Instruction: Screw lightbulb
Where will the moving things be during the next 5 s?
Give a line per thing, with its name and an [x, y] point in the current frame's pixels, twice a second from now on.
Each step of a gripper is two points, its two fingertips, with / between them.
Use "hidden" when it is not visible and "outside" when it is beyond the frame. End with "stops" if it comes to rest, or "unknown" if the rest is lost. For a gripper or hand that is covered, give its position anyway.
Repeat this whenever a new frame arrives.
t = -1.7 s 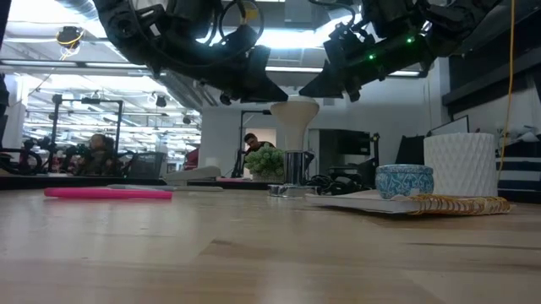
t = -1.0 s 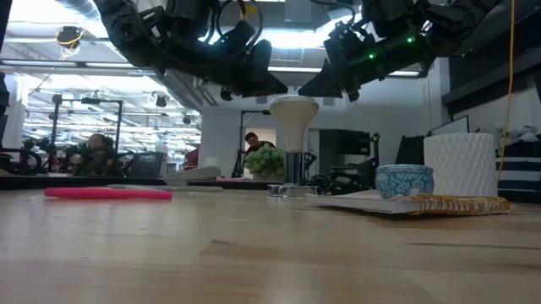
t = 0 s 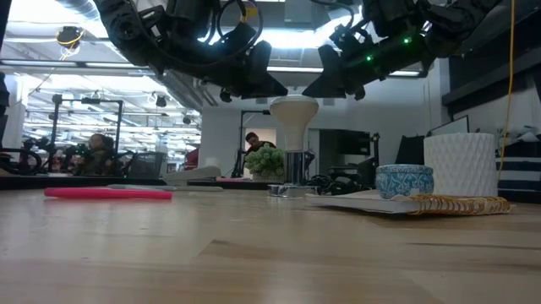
robot's left gripper: [285, 94]/[285, 94] [285, 94]/[285, 94] [288, 81]/[288, 81] [289, 88]/[289, 88] [282, 96]/[282, 96] [275, 101]/[275, 101] [268, 104]/[268, 104] [270, 82]/[270, 82] [287, 81]/[287, 81] [287, 83]/[287, 83] [283, 93]/[283, 93]

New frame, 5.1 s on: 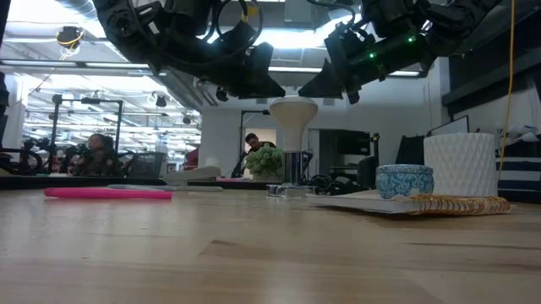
robot's left gripper: [283, 93]/[283, 93] [283, 95]/[283, 95] [282, 95]/[282, 95] [282, 95]/[282, 95] [282, 95]/[282, 95] [284, 90]/[284, 90] [288, 81]/[288, 81] [286, 94]/[286, 94] [278, 101]/[278, 101] [270, 104]/[270, 104] [269, 100]/[269, 100]

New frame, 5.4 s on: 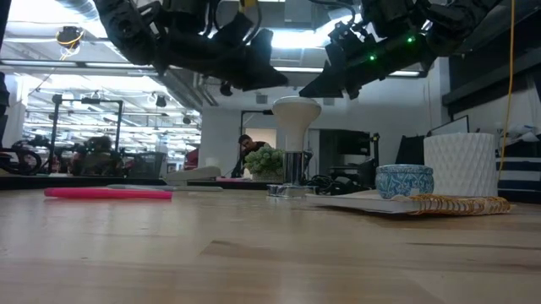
robot's left gripper: [286, 82]/[286, 82] [283, 96]/[283, 96] [283, 96]/[283, 96] [283, 96]/[283, 96] [283, 96]/[283, 96] [285, 90]/[285, 90] [289, 85]/[289, 85] [281, 98]/[281, 98] [272, 104]/[272, 104] [264, 109]/[264, 109] [283, 81]/[283, 81]
robot's right gripper: [302, 98]/[302, 98] [301, 96]/[301, 96] [299, 87]/[299, 87] [307, 93]/[308, 93] [309, 100]/[309, 100] [310, 102]/[310, 102] [310, 102]/[310, 102] [310, 102]/[310, 102] [306, 101]/[307, 101] [301, 98]/[302, 98] [302, 98]/[302, 98]

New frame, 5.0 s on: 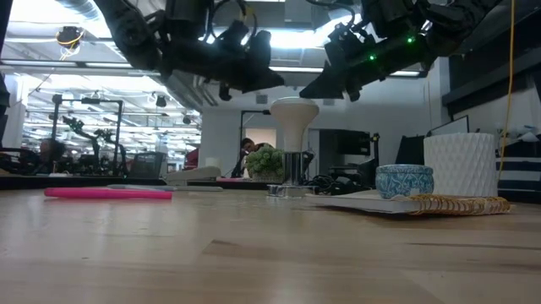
robot's left gripper: [283, 81]/[283, 81] [283, 97]/[283, 97] [283, 97]/[283, 97] [283, 97]/[283, 97] [283, 97]/[283, 97] [287, 85]/[287, 85] [287, 93]/[287, 93] [276, 100]/[276, 100] [269, 103]/[269, 103] [273, 87]/[273, 87] [284, 92]/[284, 92]

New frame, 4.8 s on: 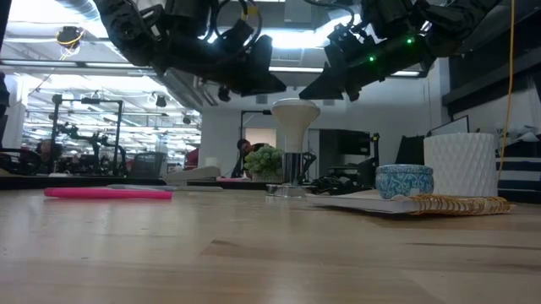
robot's left gripper: [284, 88]/[284, 88] [282, 99]/[282, 99] [282, 100]/[282, 100] [282, 100]/[282, 100] [281, 100]/[281, 100] [274, 102]/[274, 102] [268, 105]/[268, 105] [287, 76]/[287, 76] [284, 95]/[284, 95] [283, 104]/[283, 104] [284, 105]/[284, 105]
robot's right gripper: [302, 99]/[302, 99] [301, 96]/[301, 97] [299, 87]/[300, 88] [309, 96]/[309, 96] [308, 103]/[308, 103] [304, 101]/[304, 101] [301, 98]/[301, 98] [301, 97]/[301, 97] [301, 97]/[301, 97] [300, 93]/[300, 94] [302, 90]/[302, 90]

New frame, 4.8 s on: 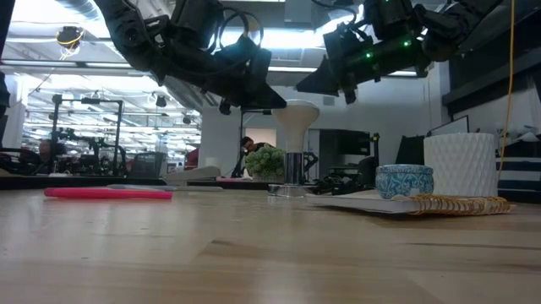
robot's left gripper: [284, 104]/[284, 104] [284, 105]/[284, 105] [280, 106]/[280, 106] [271, 107]/[271, 107] [274, 86]/[274, 86] [285, 87]/[285, 87] [283, 98]/[283, 98] [282, 100]/[282, 100] [282, 100]/[282, 100] [289, 85]/[289, 85] [285, 99]/[285, 99]
robot's right gripper: [298, 87]/[298, 87] [308, 99]/[309, 99] [306, 102]/[307, 102] [302, 100]/[302, 100] [300, 96]/[301, 96] [300, 95]/[301, 96] [300, 94]/[300, 94] [306, 94]/[306, 94] [310, 104]/[310, 104] stops

